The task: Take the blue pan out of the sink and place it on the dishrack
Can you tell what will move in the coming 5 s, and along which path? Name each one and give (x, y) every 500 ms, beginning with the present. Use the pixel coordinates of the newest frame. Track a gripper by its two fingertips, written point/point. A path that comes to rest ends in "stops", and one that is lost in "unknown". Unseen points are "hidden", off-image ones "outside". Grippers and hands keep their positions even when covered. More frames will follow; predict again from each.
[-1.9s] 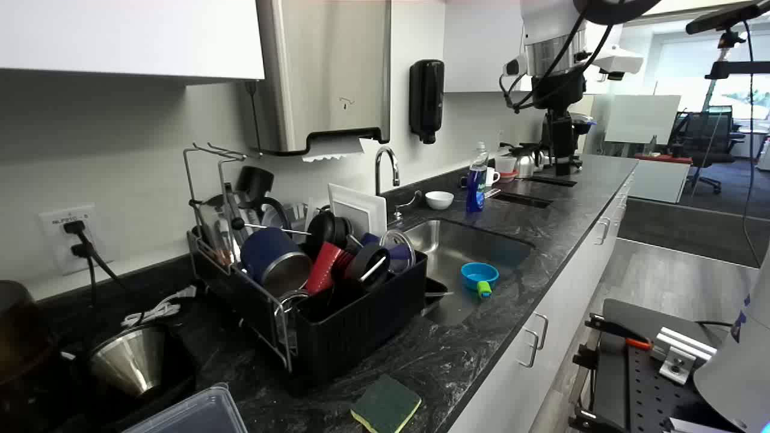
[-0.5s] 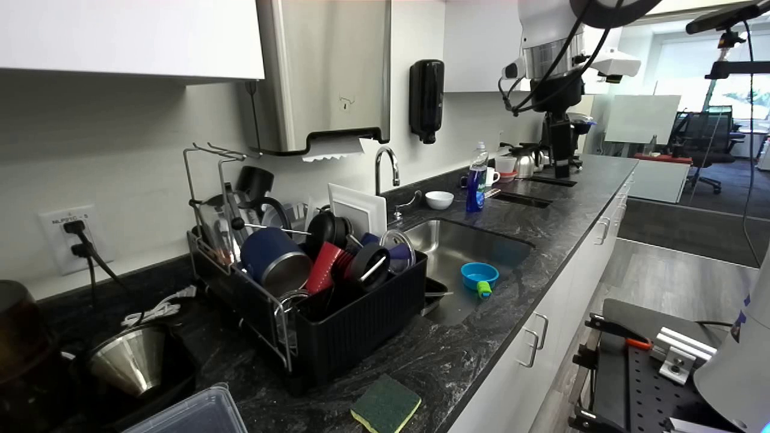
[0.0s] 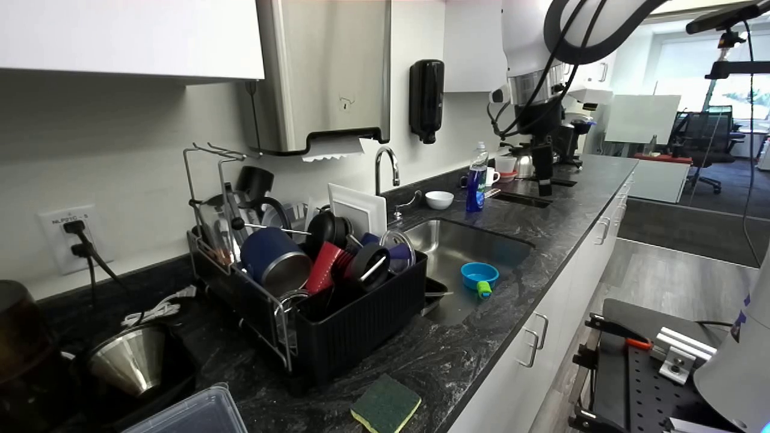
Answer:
gripper: (541, 176)/(545, 194) (523, 188)/(527, 205) (510, 195)/(513, 211) (505, 198)/(506, 213) (494, 198)/(494, 213) (488, 204)/(489, 218) (487, 204)/(488, 218) (486, 205)/(487, 219) (476, 217)/(481, 230) (468, 223)/(481, 234) (466, 234)/(482, 243)

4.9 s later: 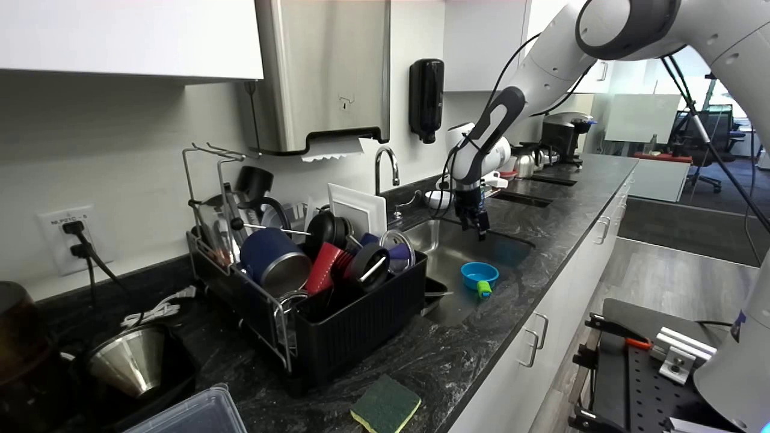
gripper: (466, 230)/(482, 240) (465, 236)/(481, 245) (463, 243)/(480, 252) (457, 252)/(472, 261) (454, 252)/(471, 262) (458, 256)/(476, 265) (460, 262)/(478, 271) (460, 262)/(477, 270) (464, 266)/(474, 272) (467, 269)/(469, 270) (460, 268)/(462, 269)

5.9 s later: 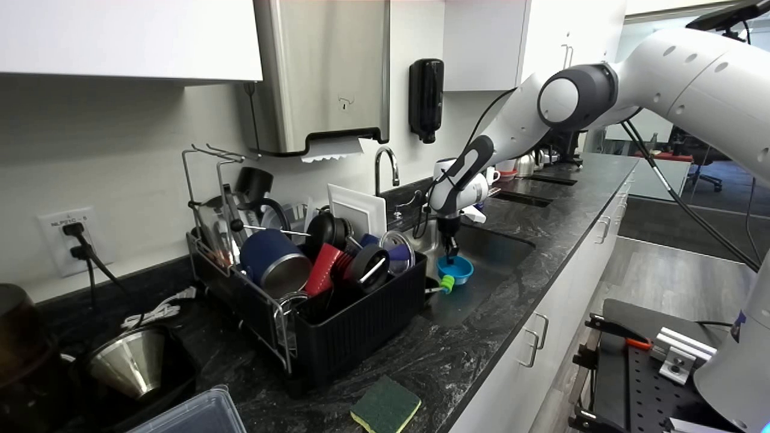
blue pan with green handle: (454, 272) (450, 264) (451, 251) (461, 248) (471, 247) (482, 244) (492, 240) (492, 243) (488, 249) stops
gripper: (450, 262)/(451, 263) (447, 254)/(448, 256) (447, 242)/(448, 243) (454, 237)/(455, 238) (466, 237)/(467, 238) (476, 232)/(478, 233) (482, 229)/(484, 230) (481, 230)/(483, 232) (478, 236)/(479, 238) (477, 241)/(478, 243) (480, 242)/(481, 244)

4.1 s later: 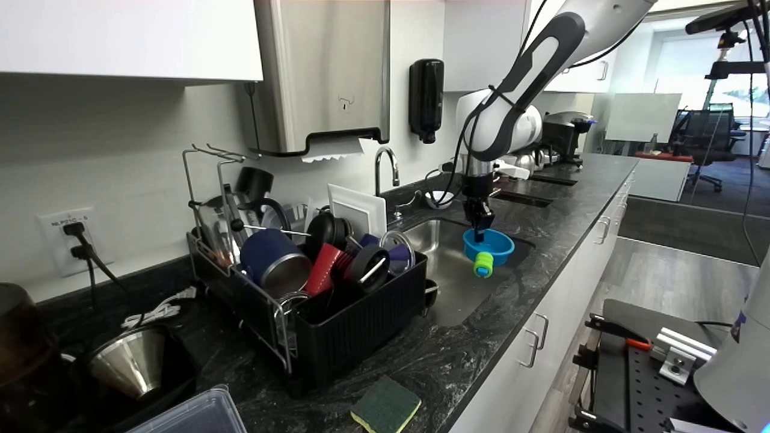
blue pan with green handle: (487, 250) (485, 251) (484, 251) (463, 241) (460, 225) (458, 217) (457, 210) (455, 208) (450, 200) (447, 172) (441, 171)
gripper: (477, 239)/(479, 240) (477, 241)/(478, 242) (480, 244)/(481, 245) (467, 239)/(467, 239) (463, 225)/(463, 225) (459, 211)/(459, 212) (459, 211)/(460, 212) (459, 211)/(460, 212) (448, 200)/(449, 201) (440, 172)/(441, 172) (433, 173)/(435, 173)

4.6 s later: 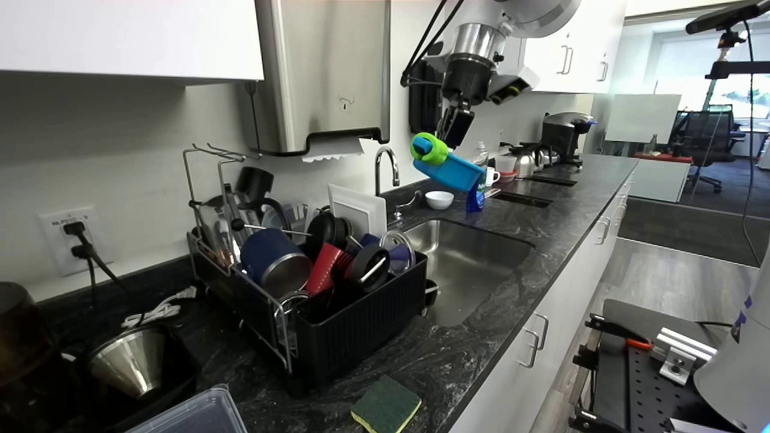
blue pan with green handle: (446, 166) (440, 172) (433, 178) (418, 183) (387, 189) (368, 196) (353, 205) (344, 203) (341, 210) stops
gripper: (439, 170)/(440, 170) (431, 176)/(434, 176) (419, 192)/(423, 192) (388, 185)/(392, 186) (366, 186)/(369, 187) (354, 189)/(357, 191) (343, 196)/(345, 198) (337, 193)/(338, 195) (335, 200)/(337, 202) stops

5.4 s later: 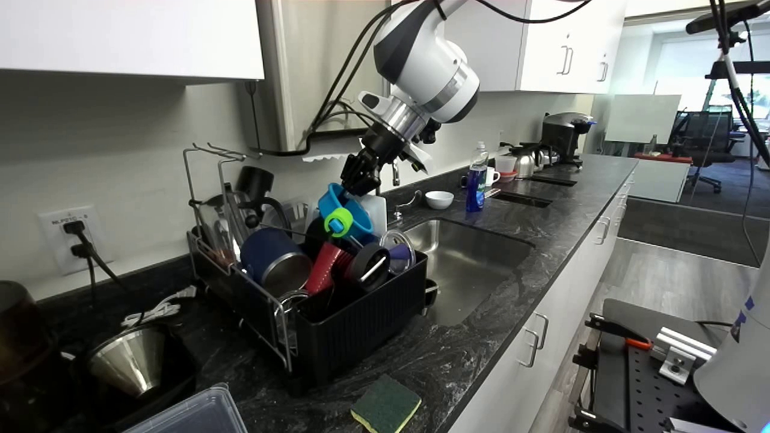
gripper: (338, 204)/(340, 206) (338, 204)/(340, 206) (338, 204)/(340, 206) (339, 205)/(342, 209) (341, 204)/(353, 219) (339, 175)/(355, 194) (355, 149)/(372, 165) (394, 130)/(411, 143) (447, 125)/(463, 137) (479, 120)/(491, 130) (493, 124)/(495, 136)

